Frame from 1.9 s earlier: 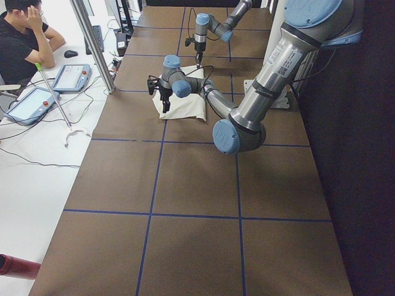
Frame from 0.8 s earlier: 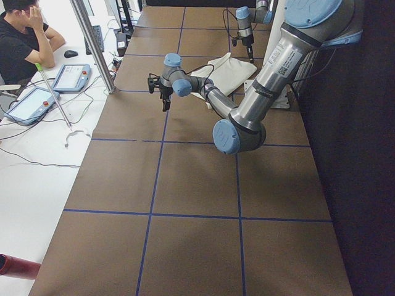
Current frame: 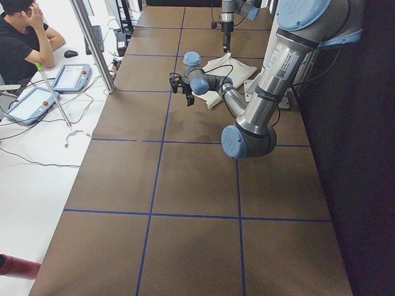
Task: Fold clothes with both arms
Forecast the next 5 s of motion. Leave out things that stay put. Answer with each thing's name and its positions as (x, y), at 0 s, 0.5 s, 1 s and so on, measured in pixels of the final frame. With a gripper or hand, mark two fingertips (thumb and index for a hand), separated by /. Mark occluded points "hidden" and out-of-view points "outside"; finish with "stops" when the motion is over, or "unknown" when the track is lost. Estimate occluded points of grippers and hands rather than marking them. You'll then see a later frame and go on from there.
cream-white garment: (220, 78) (220, 78) (220, 78) (214, 81) (207, 84) (199, 86) (190, 89) (182, 91) stops
person's left hand in image: (23, 13)/(31, 6) (24, 13)/(31, 6) (25, 12)/(31, 8) (24, 14)/(28, 9) (23, 16)/(26, 11) (23, 17)/(25, 11) stops
robot's left gripper: (195, 105)/(190, 94) (216, 105)/(210, 97) (217, 105)/(214, 101) (214, 103)/(214, 103) (191, 104)/(191, 104) (165, 102)/(165, 102) (152, 102)/(152, 102) (149, 103)/(148, 102) (146, 106)/(145, 96) (155, 101)/(154, 88) (162, 97)/(162, 84)
robot's right gripper: (221, 51)/(224, 49) (210, 48)/(213, 47) (209, 49)/(212, 48) (209, 49)/(212, 49) (209, 50)/(212, 49) (208, 51)/(211, 50) (207, 52)/(211, 50) (206, 53)/(210, 52) (205, 56)/(208, 53) (209, 66)/(210, 59) (215, 74)/(213, 65)

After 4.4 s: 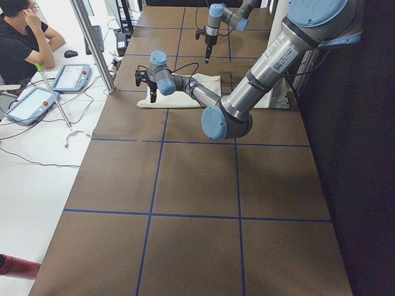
robot's left gripper: (153, 102)/(153, 89) (162, 97)/(162, 84) (164, 99)/(164, 85) (164, 99)/(164, 86) (165, 98)/(165, 85) (165, 99)/(165, 86) (167, 99)/(167, 86) (168, 99)/(168, 86) (169, 99)/(169, 86) (179, 103)/(177, 90) (208, 102)/(203, 92)
robot's right gripper: (208, 65)/(209, 59) (214, 73)/(213, 65) (217, 80)/(216, 70) (216, 83)/(213, 73) (215, 83)/(211, 73) (213, 81)/(210, 71) (212, 79)/(209, 70) (209, 76)/(206, 66) (206, 70)/(203, 60) (201, 64)/(199, 56) (202, 60)/(201, 53)

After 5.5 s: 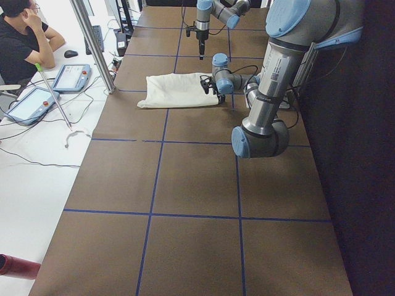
robot's right gripper: (202, 60)/(201, 54) (201, 60)/(201, 53) (200, 59)/(200, 53) (200, 58)/(200, 52) (200, 59)/(200, 52) (207, 68)/(212, 62) (214, 77)/(220, 72) (216, 80)/(222, 74) (216, 80)/(222, 75) (217, 81)/(222, 76) (217, 81)/(220, 77)

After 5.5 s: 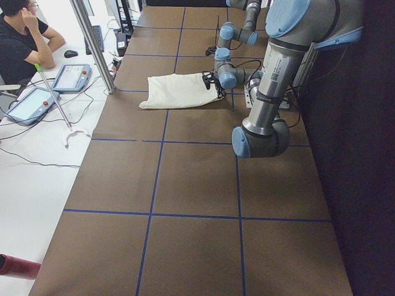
cream-white garment: (183, 91) (183, 91) (189, 92) (186, 93) (180, 93) (174, 94) (171, 95) stops
robot's left gripper: (220, 98)/(219, 97) (220, 97)/(220, 96) (226, 96)/(226, 95) (223, 92)/(223, 91) (191, 87)/(191, 86) (167, 92)/(167, 91) (162, 98)/(161, 97) (159, 99)/(159, 98) (159, 100)/(159, 99) (155, 105)/(154, 96) (156, 103)/(155, 90)
robot's right gripper: (217, 79)/(217, 79) (217, 78)/(217, 78) (226, 75)/(226, 75) (218, 72)/(218, 72) (188, 71)/(188, 71) (168, 74)/(169, 74) (164, 76)/(164, 76) (163, 75)/(163, 75) (163, 75)/(163, 75) (158, 72)/(164, 70) (154, 62)/(162, 59)

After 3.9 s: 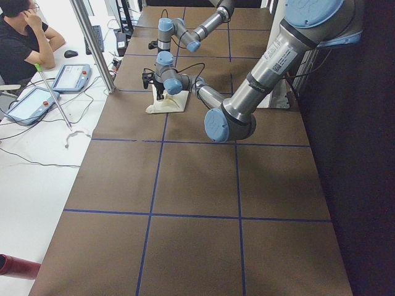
robot's left gripper: (159, 99)/(159, 99) (157, 104)/(156, 97) (154, 104)/(153, 92) (168, 102)/(167, 89) (175, 100)/(175, 87) (183, 102)/(183, 88) (192, 103)/(192, 89) (195, 105)/(196, 91) (164, 120)/(168, 105) (128, 160)/(138, 145) (124, 201)/(139, 183)
robot's right gripper: (163, 75)/(163, 75) (159, 74)/(164, 72) (154, 65)/(163, 61) (153, 56)/(161, 52) (152, 55)/(160, 51) (152, 54)/(160, 51) (152, 54)/(160, 51) (154, 52)/(161, 48) (160, 39)/(164, 35) (171, 18)/(170, 12) (186, 2)/outside

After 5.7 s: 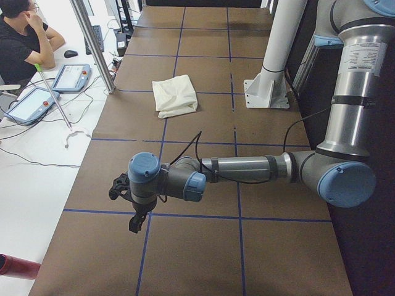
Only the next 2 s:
robot's left gripper: (140, 228)/(152, 207) (155, 212)/(163, 190) (158, 211)/(165, 190) stops

